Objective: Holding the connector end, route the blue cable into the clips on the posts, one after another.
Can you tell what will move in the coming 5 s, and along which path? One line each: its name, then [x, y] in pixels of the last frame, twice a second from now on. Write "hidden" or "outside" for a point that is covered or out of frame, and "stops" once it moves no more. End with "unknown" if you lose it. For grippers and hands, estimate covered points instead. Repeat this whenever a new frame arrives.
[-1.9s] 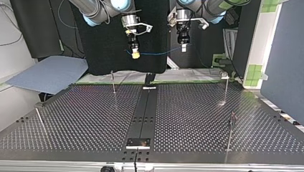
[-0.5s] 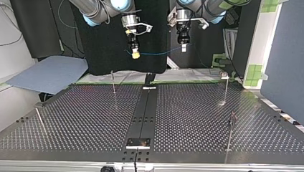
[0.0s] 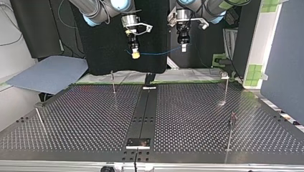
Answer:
robot's left gripper: [183, 49] [183, 49] [183, 49] [183, 49] [183, 49] [183, 49] [183, 49] [183, 49] [188, 47] [188, 45] [188, 48]
robot's right gripper: [136, 55] [136, 55] [136, 55] [136, 55] [136, 55] [136, 55] [138, 53] [140, 49] [140, 49] [141, 50] [138, 54]

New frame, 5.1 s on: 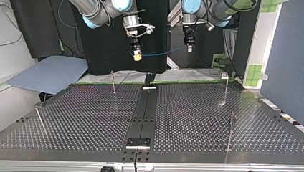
blue cable: [176, 49] [179, 55] [182, 61] [187, 67] [194, 72] [203, 79] [210, 86] [218, 94] [223, 98] [227, 103] [230, 108]
robot's left gripper: [189, 49] [193, 52] [198, 56] [202, 66] [208, 72] [219, 79] [226, 88] [234, 98] [241, 103] [246, 109] [253, 114]
robot's right gripper: [138, 56] [139, 69] [144, 69] [151, 71] [157, 75] [164, 81] [167, 88] [169, 90] [176, 96] [177, 102] [178, 103]

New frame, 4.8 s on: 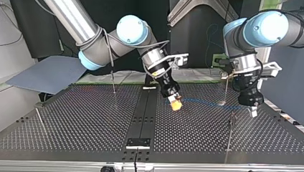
blue cable: [230, 107] [230, 108] [231, 110] [232, 112] [232, 113] [231, 113] [231, 113] [230, 119] stops
robot's left gripper: [253, 113] [250, 114] [252, 118] [255, 122] [253, 125] [253, 130] [253, 132] [252, 136] stops
robot's right gripper: [178, 103] [179, 102] [180, 103] [180, 105] [178, 107] [176, 109] [174, 110] [170, 111] [167, 120] [167, 121] [171, 122]

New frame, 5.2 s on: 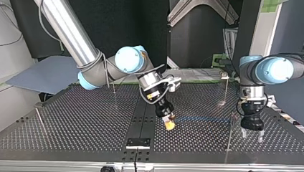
robot's left gripper: [252, 137] [252, 131] [249, 122] [239, 111] [231, 104] [236, 96] [236, 95] [229, 96] [239, 105] [236, 105] [236, 103]

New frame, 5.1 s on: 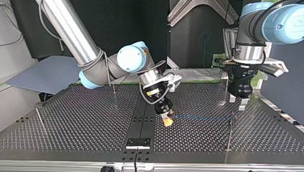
robot's left gripper: [236, 103] [235, 103] [230, 103] [227, 108] [224, 110] [206, 111] [197, 112] [208, 114] [211, 115] [215, 123] [217, 124]
robot's right gripper: [170, 118] [170, 118] [169, 118] [167, 119] [165, 120] [165, 120] [164, 120] stops

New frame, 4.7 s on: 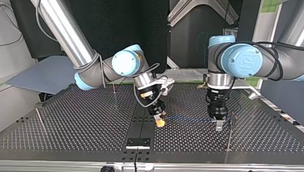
blue cable: [227, 118] [227, 118] [226, 119] [226, 119] [224, 119] [222, 118] [219, 116] [216, 115] [213, 114] [210, 110] [207, 106]
robot's left gripper: [216, 124] [218, 124] [218, 125] [218, 125] [214, 127] [197, 117] [185, 109] [178, 103] [171, 96] [163, 87] [157, 79]
robot's right gripper: [162, 119] [162, 119] [162, 119] [162, 119] [158, 115] [153, 108] [148, 101] [145, 92] [140, 86] [136, 82] [133, 78]

